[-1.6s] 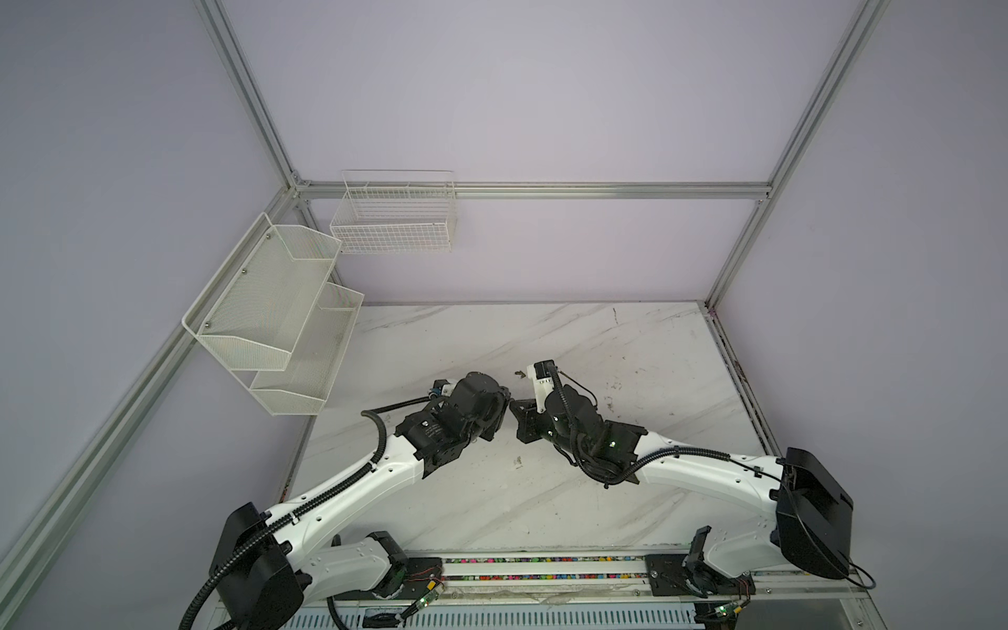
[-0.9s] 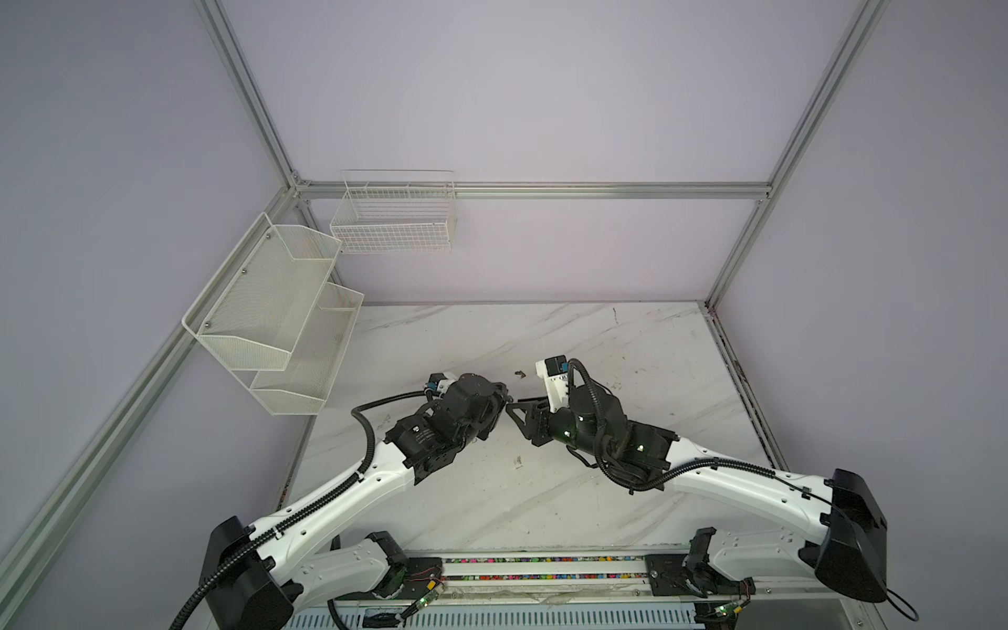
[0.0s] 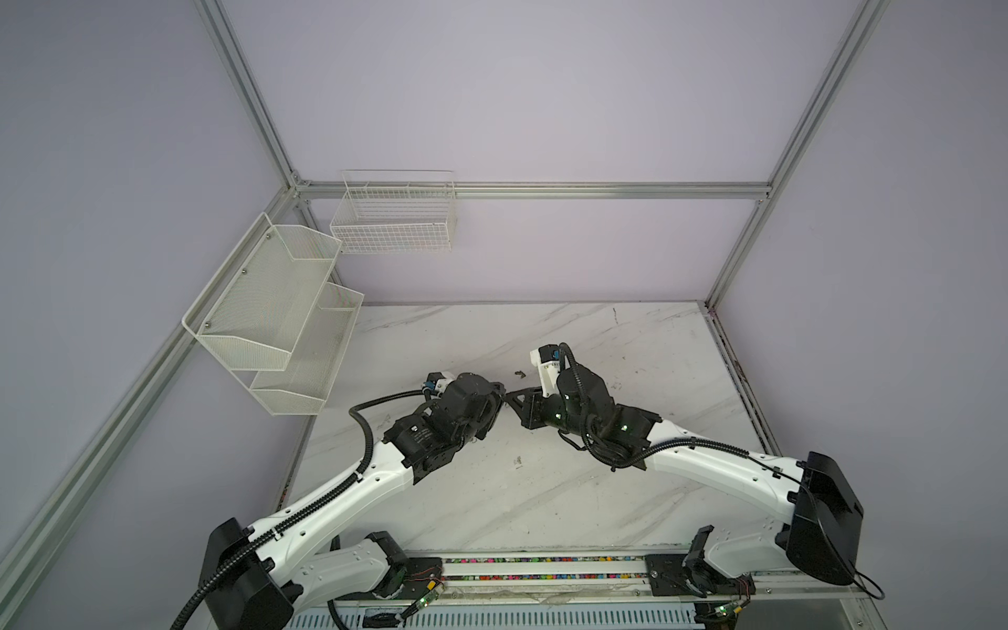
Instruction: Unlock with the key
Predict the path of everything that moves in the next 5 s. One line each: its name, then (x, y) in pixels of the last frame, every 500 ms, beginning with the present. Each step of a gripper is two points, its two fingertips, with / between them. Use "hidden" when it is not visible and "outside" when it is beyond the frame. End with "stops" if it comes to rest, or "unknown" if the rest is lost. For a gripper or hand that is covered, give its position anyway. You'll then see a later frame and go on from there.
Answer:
robot's right gripper: (506, 397)/(510, 396) (508, 394)/(514, 394) (510, 396)/(516, 395) (509, 394)/(511, 394) (507, 392)/(507, 392) (507, 389)/(508, 389) (508, 388)/(509, 389) (519, 389)/(527, 394) (531, 379)/(549, 380) (517, 371)/(542, 364) (508, 366)/(535, 356)

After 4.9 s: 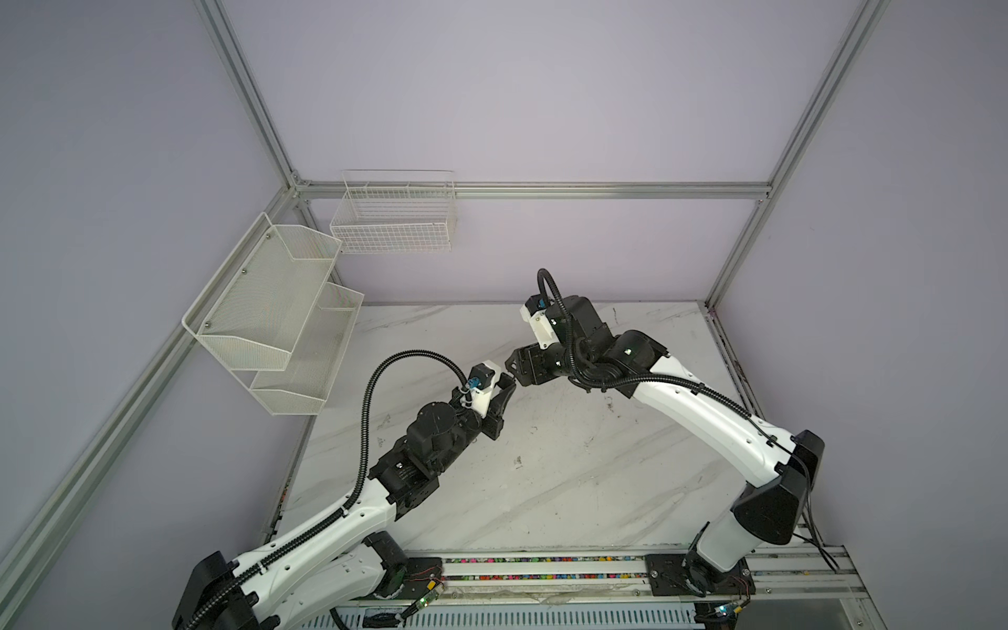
black padlock: (507, 378) (509, 379) (511, 379) (512, 381) (519, 387) (539, 395) hidden hidden (556, 436) stops
robot's left gripper: (502, 377)/(513, 384) (502, 379)/(513, 387) (501, 381)/(512, 389) (501, 377)/(513, 385) (505, 386)/(517, 390) (532, 407)/(544, 407) (547, 425)/(558, 424) (552, 437)/(563, 435) (547, 437)/(565, 435) (489, 382)/(531, 368) (349, 410)/(389, 390)
robot's right gripper: (508, 364)/(535, 355) (515, 357)/(544, 346) (516, 364)/(545, 351) (528, 372)/(558, 359) (564, 364)/(602, 360) (597, 369)/(632, 378) (619, 367)/(652, 382) (620, 366)/(652, 381) (620, 365)/(652, 379) (644, 346)/(677, 365) (662, 358)/(697, 377)

